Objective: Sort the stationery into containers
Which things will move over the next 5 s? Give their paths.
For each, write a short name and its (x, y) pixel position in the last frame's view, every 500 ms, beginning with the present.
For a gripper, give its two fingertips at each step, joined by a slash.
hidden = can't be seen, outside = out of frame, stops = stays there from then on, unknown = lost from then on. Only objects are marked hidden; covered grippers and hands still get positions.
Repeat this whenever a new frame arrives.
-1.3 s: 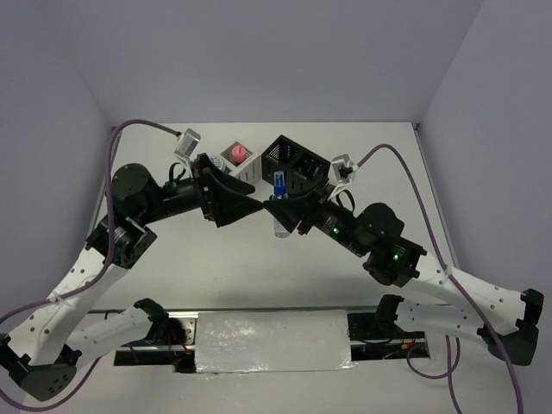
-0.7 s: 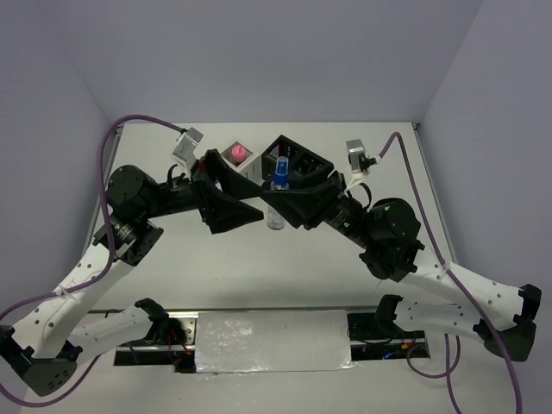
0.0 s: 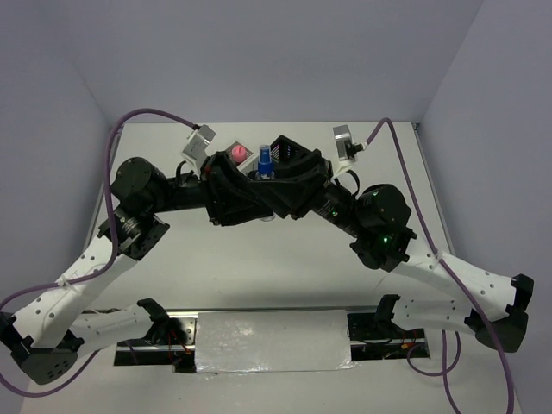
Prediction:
clear spray bottle with blue cap: (266, 184) (280, 199) (286, 199) hidden hidden hidden (279, 159) stops
robot's left gripper: (274, 197)/(272, 208) (270, 209)/(270, 220) (256, 192)/(265, 216) (191, 199)/(224, 201) (165, 203)/(201, 205) (173, 210)/(208, 213) (172, 203)/(208, 204) (145, 178)/(184, 172) (103, 210)/(142, 196) (82, 236)/(120, 220) (81, 238)/(119, 222)
robot's right gripper: (247, 180)/(249, 170) (263, 201)/(266, 192) (273, 193)/(278, 185) (281, 140)/(292, 137) (282, 141)/(292, 137) (277, 144)/(286, 141) (272, 143)/(297, 135) (355, 134)/(393, 135) (429, 216)/(466, 221) (445, 230)/(482, 235) (428, 232)/(465, 234)

